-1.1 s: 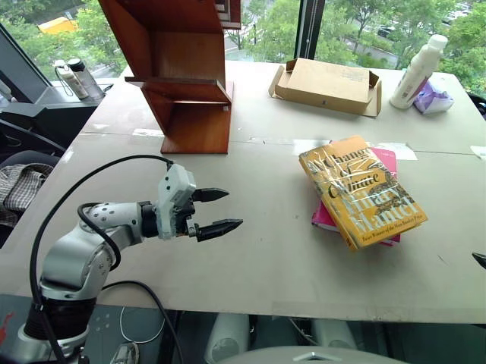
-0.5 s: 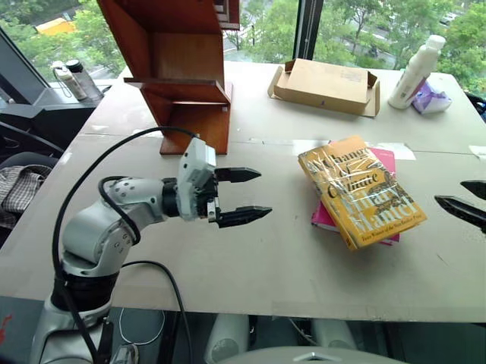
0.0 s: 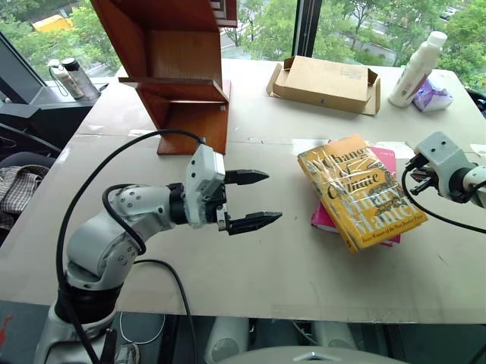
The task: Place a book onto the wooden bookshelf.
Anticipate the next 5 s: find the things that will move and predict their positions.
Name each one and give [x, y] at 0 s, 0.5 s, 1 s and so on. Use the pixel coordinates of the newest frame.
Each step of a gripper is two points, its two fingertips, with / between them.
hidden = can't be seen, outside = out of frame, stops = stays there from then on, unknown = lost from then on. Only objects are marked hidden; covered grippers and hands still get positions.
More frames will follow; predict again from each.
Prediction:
yellow book: [361, 191] [334, 193] [329, 196] [323, 197] [320, 197] [320, 197] [320, 197] [300, 117] [281, 37] [205, 18] [178, 64]
pink book: [358, 191] [335, 192] stops
left gripper: [270, 176]/[283, 214] [248, 189]/[261, 227] [239, 193]/[254, 225] [235, 200]/[250, 224] [243, 205]/[258, 212] [291, 207]/[298, 192] [299, 202]/[306, 187] [275, 130]/[285, 116] [252, 58]/[263, 45] [190, 12]/[196, 22] [182, 41]/[181, 74]
right gripper: [396, 183]/[399, 199] [356, 184]/[361, 198] [375, 184]/[374, 203] [401, 185]/[390, 210] [429, 189]/[410, 230] [440, 201]/[419, 245] [440, 193]/[421, 240] [437, 168]/[421, 212] [433, 144]/[421, 184] [422, 132]/[410, 172] [422, 121]/[408, 162]

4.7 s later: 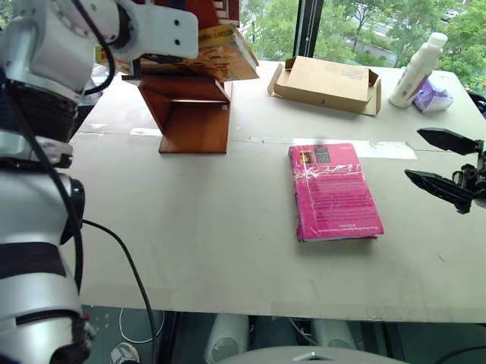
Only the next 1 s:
yellow book: [181, 55] [176, 70] [177, 72]
left gripper: [190, 36]/[190, 61] [176, 44]/[175, 83] [246, 102]/[260, 132]
right gripper: [416, 130]/[404, 171] [426, 115]/[411, 157] [430, 110]/[414, 147]

